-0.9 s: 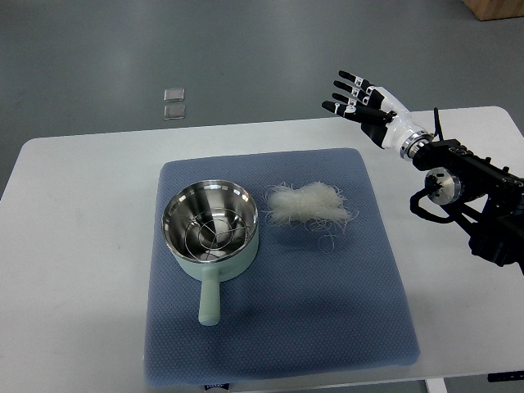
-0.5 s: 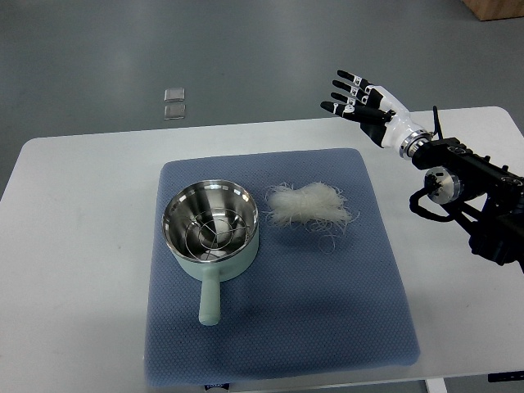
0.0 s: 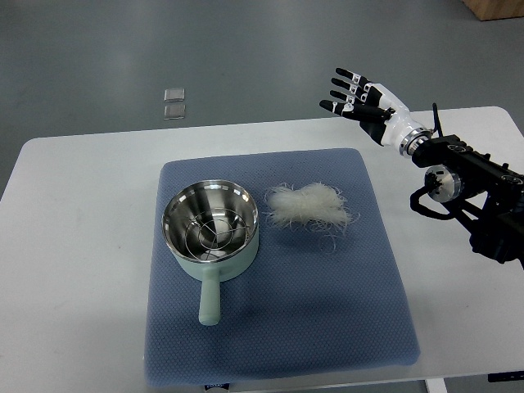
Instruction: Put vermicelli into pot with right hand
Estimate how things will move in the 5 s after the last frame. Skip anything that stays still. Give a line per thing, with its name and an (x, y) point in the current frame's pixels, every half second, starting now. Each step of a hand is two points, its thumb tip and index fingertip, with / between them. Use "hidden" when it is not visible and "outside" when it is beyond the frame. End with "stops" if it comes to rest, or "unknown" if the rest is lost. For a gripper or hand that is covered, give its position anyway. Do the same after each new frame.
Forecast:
white vermicelli bundle: (308, 206) (308, 206) (308, 206) (308, 206) (308, 207) (308, 208) (309, 212) (309, 218) (296, 172) (238, 161) (208, 194)
right robot hand: (320, 103)/(337, 70) (310, 112)/(322, 73) (302, 131)/(301, 80) (302, 137)/(286, 78) (308, 158)/(281, 103) (316, 200)/(279, 154) (323, 235)/(280, 195) (310, 233)/(282, 203) (296, 180)/(279, 152) (237, 167)/(221, 133) (214, 190)/(193, 152)

